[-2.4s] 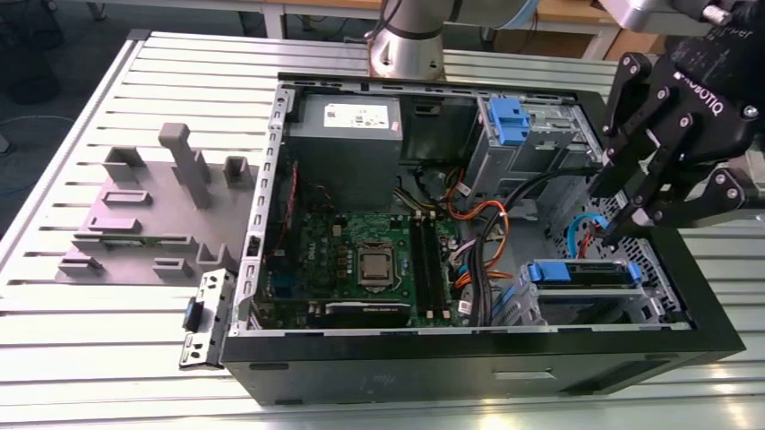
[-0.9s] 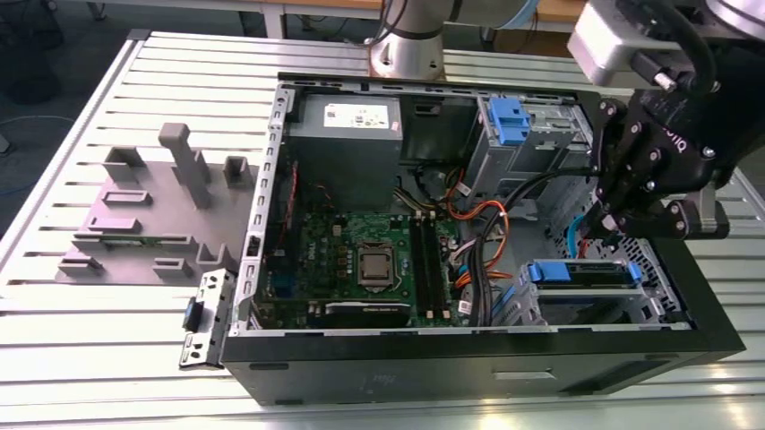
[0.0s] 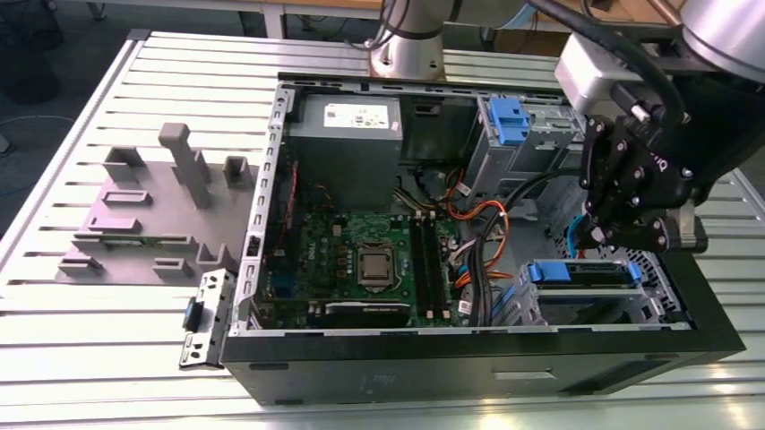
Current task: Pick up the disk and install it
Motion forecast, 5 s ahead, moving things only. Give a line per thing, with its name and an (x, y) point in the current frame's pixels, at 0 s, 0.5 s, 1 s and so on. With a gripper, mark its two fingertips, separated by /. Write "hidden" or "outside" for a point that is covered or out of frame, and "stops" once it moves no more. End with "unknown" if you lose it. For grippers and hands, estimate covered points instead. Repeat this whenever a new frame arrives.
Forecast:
robot gripper: (571, 229)/(578, 251) (566, 233)/(573, 254) (560, 239)/(568, 259) (559, 240)/(567, 260) (559, 240)/(567, 260) (559, 240)/(567, 260) (559, 240)/(567, 260) (563, 240)/(571, 261) (583, 242)/(591, 261) (595, 240)/(603, 260) (602, 236)/(611, 256)

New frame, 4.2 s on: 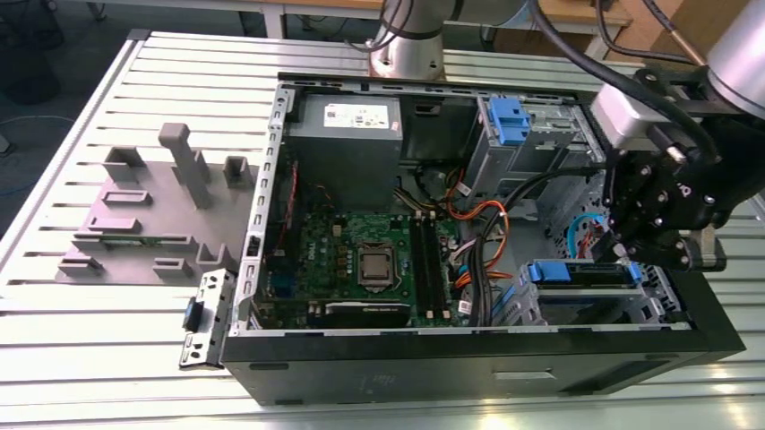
robot gripper: (591, 242)/(599, 262) (598, 239)/(606, 258) (605, 235)/(614, 255) (612, 231)/(621, 252) (619, 227)/(629, 248) (616, 215)/(626, 236) (618, 209)/(627, 230) (618, 210)/(628, 229) (619, 213)/(630, 232) stops

